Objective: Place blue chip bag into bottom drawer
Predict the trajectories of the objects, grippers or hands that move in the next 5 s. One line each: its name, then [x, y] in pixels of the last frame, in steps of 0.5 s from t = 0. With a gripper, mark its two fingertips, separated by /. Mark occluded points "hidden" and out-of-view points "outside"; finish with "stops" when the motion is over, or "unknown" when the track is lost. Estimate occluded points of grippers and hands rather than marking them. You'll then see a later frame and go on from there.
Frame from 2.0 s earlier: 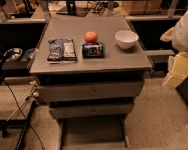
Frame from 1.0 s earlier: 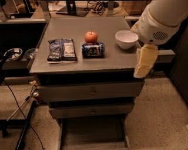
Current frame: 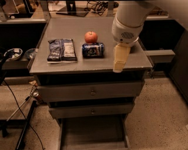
robot gripper: [117, 71]/[115, 29] [111, 65]/[110, 24] [100, 54]/[100, 16] [96, 52]/[96, 15] [87, 48]/[87, 12] [79, 45]/[79, 10] [75, 46]/[75, 12] [70, 46]/[70, 14] [68, 48]/[68, 16] [66, 49]/[66, 19] [65, 53]/[65, 23]

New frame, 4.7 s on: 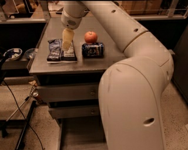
blue chip bag: [62, 51] [62, 51] [62, 51] [62, 51] [61, 50] [61, 50] [61, 49] [60, 47] [59, 45] [56, 39] [56, 35]
robot gripper: [65, 50]/[66, 20] [63, 55]/[64, 26] [59, 61]/[60, 34] [59, 60]/[60, 36] [58, 56]/[59, 42] [58, 54]/[59, 46] [58, 53]/[59, 48] [58, 51]/[58, 46] [58, 48]/[58, 45] [55, 42]/[56, 39] [54, 38]/[55, 35]

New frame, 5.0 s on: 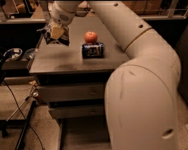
blue chip bag: [56, 35] [54, 40] [55, 41] [57, 39] [59, 45] [61, 54] [63, 59] [62, 71] [59, 87] [58, 99] [57, 101]
robot gripper: [54, 38]/[55, 35] [53, 44]/[54, 41] [54, 45]/[55, 42] [56, 44]/[57, 40] [57, 50]/[58, 46] [57, 59]/[59, 55] [59, 64]/[60, 60] [57, 76]/[59, 72] [55, 92]/[57, 88] [54, 103]/[56, 99] [54, 106]/[56, 102]

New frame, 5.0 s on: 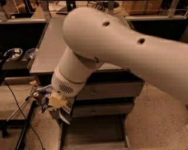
blue chip bag: [57, 101] [61, 113] [62, 120] [61, 124] [62, 129] [62, 130] [63, 133] [64, 136] [64, 137] [66, 139] [66, 141]
robot gripper: [54, 106]/[56, 102] [57, 118]/[59, 114] [59, 125]/[60, 121] [58, 129]/[60, 125] [59, 133]/[61, 130] [59, 134]/[61, 130] [60, 137]/[61, 134] [60, 139]/[61, 136] [60, 139]/[61, 137] [61, 142]/[63, 139] [61, 144]/[63, 141]

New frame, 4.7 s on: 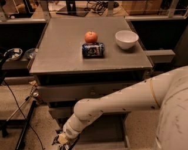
blue chip bag: [67, 140] [66, 142] [66, 144] [65, 144] [63, 144] [69, 145] [74, 145] [77, 146] [78, 146] [80, 146] [81, 146]
robot gripper: [61, 143]/[63, 140] [61, 144]/[63, 141] [61, 146]/[63, 143] [60, 146]/[61, 143] [58, 146]/[60, 143] [62, 147]/[64, 144] [67, 147]/[69, 145] [70, 147]/[72, 145] [72, 148]/[73, 145] [73, 147]/[75, 145] [74, 147]/[76, 144]

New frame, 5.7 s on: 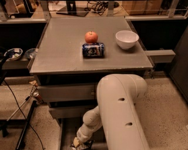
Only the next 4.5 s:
blue chip bag: [83, 145] [84, 145] [87, 144] [89, 144] [90, 144] [89, 145] [89, 144] [88, 142] [89, 143] [91, 144]
robot gripper: [76, 146]/[78, 144] [78, 145]/[79, 143] [80, 144]/[82, 142] [83, 143]/[85, 141] [83, 143]/[85, 141] [82, 142]/[84, 140] [83, 142]/[84, 140] [82, 140]/[83, 138] [83, 140]/[85, 138] [84, 141]/[86, 139]

